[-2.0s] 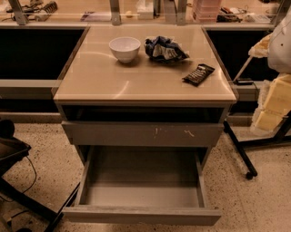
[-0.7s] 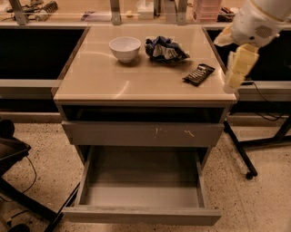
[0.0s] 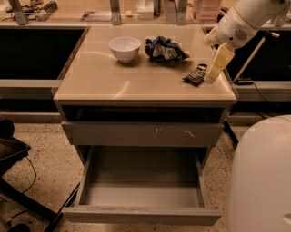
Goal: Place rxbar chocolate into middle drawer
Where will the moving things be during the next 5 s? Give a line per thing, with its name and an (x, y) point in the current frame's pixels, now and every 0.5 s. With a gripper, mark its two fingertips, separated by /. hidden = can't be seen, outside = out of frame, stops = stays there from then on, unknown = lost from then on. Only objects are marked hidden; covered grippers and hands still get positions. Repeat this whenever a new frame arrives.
robot gripper with yellow fingers: (208, 82)/(207, 73) (207, 81)/(208, 73) (207, 81)/(208, 74) (206, 80)/(207, 73) (204, 77)/(206, 71) (202, 68)/(204, 63) (202, 65)/(204, 60) (192, 74)/(195, 68) (181, 87)/(187, 77) (182, 85)/(186, 78) (182, 83)/(185, 78)

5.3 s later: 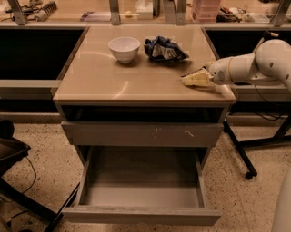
black chocolate rxbar: (196, 76) (199, 78) (207, 83) (257, 116) (271, 132) (263, 142) (234, 163) (210, 179) (209, 179) (205, 175) (196, 165)
robot gripper with yellow fingers: (182, 82)/(185, 78) (187, 80)/(189, 77) (195, 84)/(197, 81) (247, 117)/(249, 109) (260, 132)/(264, 122) (250, 142)/(256, 131) (222, 163)/(228, 155) (199, 179)/(204, 174) (197, 179)/(202, 175) (194, 175)/(198, 172) (186, 164)/(191, 161)

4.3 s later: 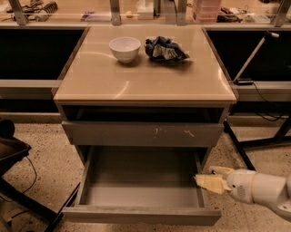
black chocolate rxbar: (207, 179) (199, 168) (196, 164) (177, 167) (166, 170) (159, 173) (155, 176) (153, 178) (156, 179) (161, 180) (164, 181)
robot gripper with yellow fingers: (196, 179)/(201, 175) (189, 167)/(193, 165) (186, 163)/(190, 161) (169, 166)/(174, 163) (158, 170)/(163, 167) (150, 174)/(157, 169) (145, 179)/(154, 172) (143, 182)/(153, 174) (146, 182)/(155, 176) (152, 183)/(159, 178) (155, 184)/(162, 179)

